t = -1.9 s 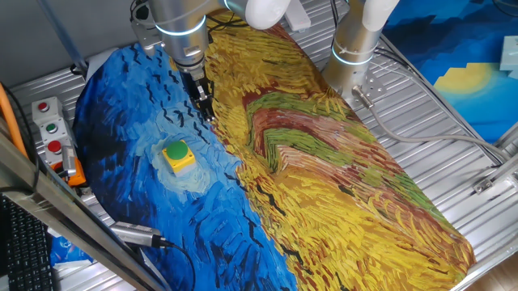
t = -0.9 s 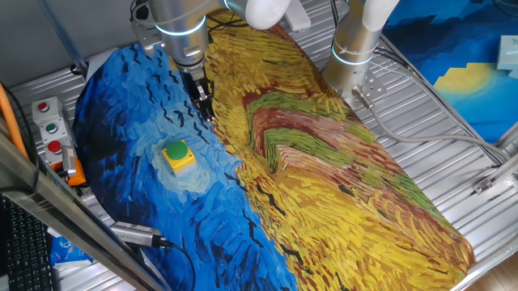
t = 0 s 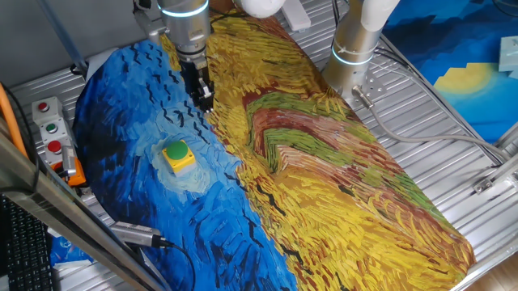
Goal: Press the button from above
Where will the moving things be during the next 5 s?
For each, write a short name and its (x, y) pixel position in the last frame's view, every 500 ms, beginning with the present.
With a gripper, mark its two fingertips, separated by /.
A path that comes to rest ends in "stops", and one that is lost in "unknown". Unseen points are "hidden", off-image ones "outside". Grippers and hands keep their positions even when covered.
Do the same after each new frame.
gripper: (206, 116)/(196, 104) (201, 113)/(199, 110) (200, 111)/(200, 111) (183, 117)/(183, 117) (174, 125)/(174, 125) (174, 127)/(174, 127) (165, 131)/(165, 131) (171, 136)/(171, 136) (184, 132)/(184, 132) (172, 139)/(172, 139) (173, 145)/(173, 145)

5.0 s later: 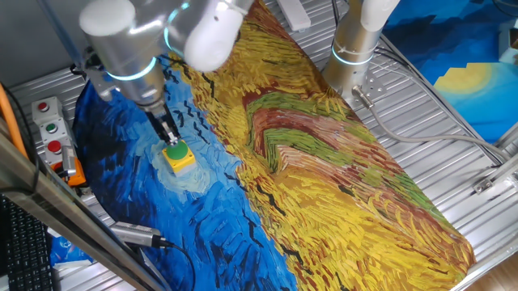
gripper: (173, 145)/(173, 145) (174, 149)/(174, 149) (172, 146)/(172, 146) (172, 146)/(172, 146) (175, 150)/(175, 150) (165, 138)/(165, 138) stops

